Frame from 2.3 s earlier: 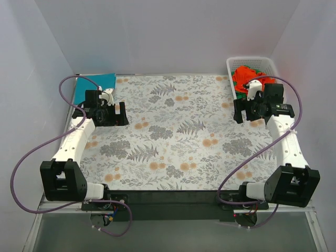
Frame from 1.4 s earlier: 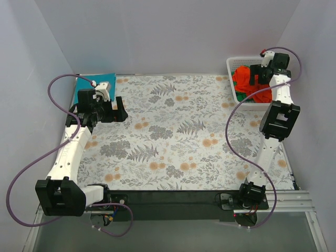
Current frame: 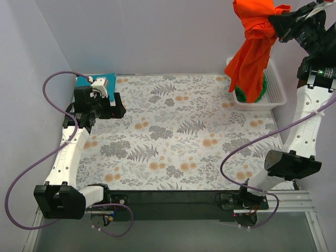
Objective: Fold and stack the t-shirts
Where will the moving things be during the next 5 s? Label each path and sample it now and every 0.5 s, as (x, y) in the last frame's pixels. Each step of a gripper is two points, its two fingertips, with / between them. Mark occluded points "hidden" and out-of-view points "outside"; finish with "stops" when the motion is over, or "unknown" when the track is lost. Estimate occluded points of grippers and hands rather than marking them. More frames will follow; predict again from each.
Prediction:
orange t-shirt: (253, 50) (215, 71) (192, 103) (177, 132) (175, 132) (171, 134) (167, 135) (165, 136) (166, 142) (166, 149) (166, 149)
robot's left gripper: (114, 116)/(126, 104) (113, 114)/(126, 103) (118, 115)/(131, 107) (153, 125)/(164, 124) (154, 130)/(154, 130) (131, 153)/(131, 153) (137, 115)/(145, 113) (146, 111)/(146, 111) (121, 133)/(121, 133) (118, 142)/(124, 142) (135, 133)/(143, 131)
robot's right gripper: (272, 13)/(273, 13) (244, 8)/(244, 8) (202, 98)/(214, 92) (199, 143)/(208, 140) (197, 155)/(198, 155) (213, 127)/(213, 127) (216, 121)/(216, 121) (218, 113)/(218, 113) (217, 144)/(217, 144) (219, 150)/(223, 140) (220, 147)/(225, 142)

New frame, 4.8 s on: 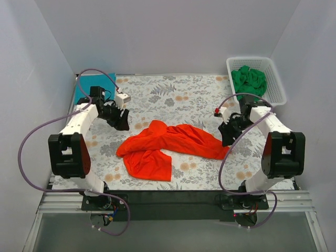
robot's left gripper: (125, 130)/(132, 129) (139, 133)/(147, 130) (151, 122)/(158, 118) (157, 118)/(157, 118) (149, 158)/(154, 161) (140, 158)/(144, 161) (139, 164)/(140, 171) (141, 165)/(141, 172) (141, 167)/(141, 174) (144, 163)/(144, 164) (149, 136)/(149, 136)

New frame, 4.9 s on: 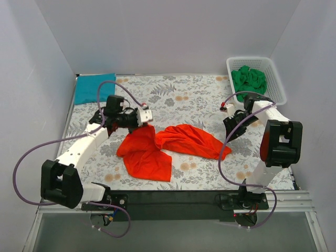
orange t-shirt: (167, 150) (155, 140) (149, 140) (149, 141) (149, 136) (149, 122) (168, 93) (159, 74) (182, 122) (177, 148) (172, 142)
robot's left gripper: (148, 131)/(148, 131) (120, 105)/(120, 105) (114, 109)/(114, 109) (114, 110)/(114, 110) (115, 111)/(115, 111) (108, 83)/(108, 83) (98, 52)/(98, 52) (70, 51)/(70, 51) (67, 67)/(67, 67) (109, 103)/(109, 103) (116, 100)/(116, 100)
robot's right gripper: (226, 141)/(229, 139) (225, 140)/(229, 137) (213, 150)/(215, 147) (205, 156)/(206, 151) (206, 155)/(206, 155) (220, 98)/(220, 98) (237, 52)/(237, 52) (286, 38)/(286, 38) (311, 36)/(311, 36) (229, 88)/(229, 88) (217, 89)/(217, 89)

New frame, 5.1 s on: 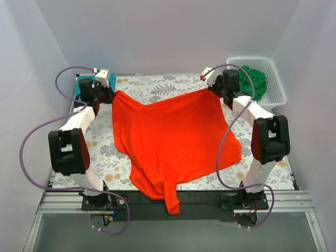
orange t-shirt: (172, 141) (172, 133) (173, 128) (172, 126) (169, 122) (169, 122) stops
robot's left gripper: (118, 95)/(118, 95) (123, 81)/(131, 76) (126, 106)/(129, 105) (128, 153)/(130, 152) (115, 144)/(115, 144) (116, 135)/(121, 133) (121, 144)/(126, 140) (122, 145)/(127, 142) (121, 147)/(122, 147) (118, 142)/(121, 140) (134, 153)/(138, 153)
robot's right gripper: (217, 86)/(217, 86) (217, 85)/(225, 78) (214, 101)/(222, 92) (221, 140)/(222, 138) (222, 142)/(223, 141) (197, 130)/(199, 125) (155, 162)/(155, 156) (147, 165)/(147, 158) (155, 165)/(155, 165) (159, 170)/(158, 164) (182, 146)/(184, 141)

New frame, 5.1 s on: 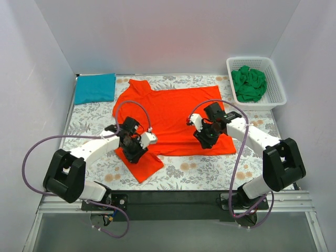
orange t-shirt: (169, 125) (168, 127) (168, 128) (168, 132) (167, 137) (167, 142) stops
robot's left gripper: (135, 164)/(139, 165) (126, 179)/(129, 182) (121, 147)/(125, 148) (114, 165)/(118, 166) (122, 144)/(126, 144) (120, 155)/(124, 155) (125, 130)/(131, 129) (132, 109)/(138, 105) (129, 106)/(135, 102) (127, 104)/(133, 100) (128, 103)/(133, 100)
robot's right gripper: (202, 147)/(205, 143) (221, 145)/(224, 141) (222, 149)/(225, 145) (226, 156)/(228, 153) (220, 143)/(222, 140) (222, 154)/(224, 151) (217, 125)/(221, 120) (217, 103)/(223, 101) (216, 102)/(223, 100) (218, 101)/(218, 101) (217, 101)/(217, 101)

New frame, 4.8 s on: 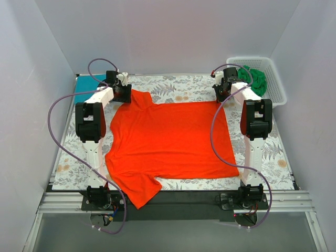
orange t-shirt: (166, 143) (166, 143) (166, 143) (166, 143) (166, 143) (166, 144) (166, 145) (166, 148) (166, 150) stops
robot's left gripper: (127, 103)/(133, 100) (129, 101)/(134, 98) (132, 100)/(136, 98) (132, 101)/(132, 101) (130, 103)/(130, 103) (129, 102)/(129, 102) (127, 106)/(127, 106) (125, 114)/(125, 114) (125, 130)/(125, 130) stops
robot's right gripper: (218, 101)/(218, 101) (217, 101)/(217, 101) (217, 101)/(217, 101) (217, 101)/(217, 101) (220, 99)/(220, 99) (221, 99)/(221, 99) (221, 102)/(221, 102) (223, 106)/(223, 106) (224, 118)/(224, 118) (224, 119)/(224, 119) (225, 120)/(225, 120)

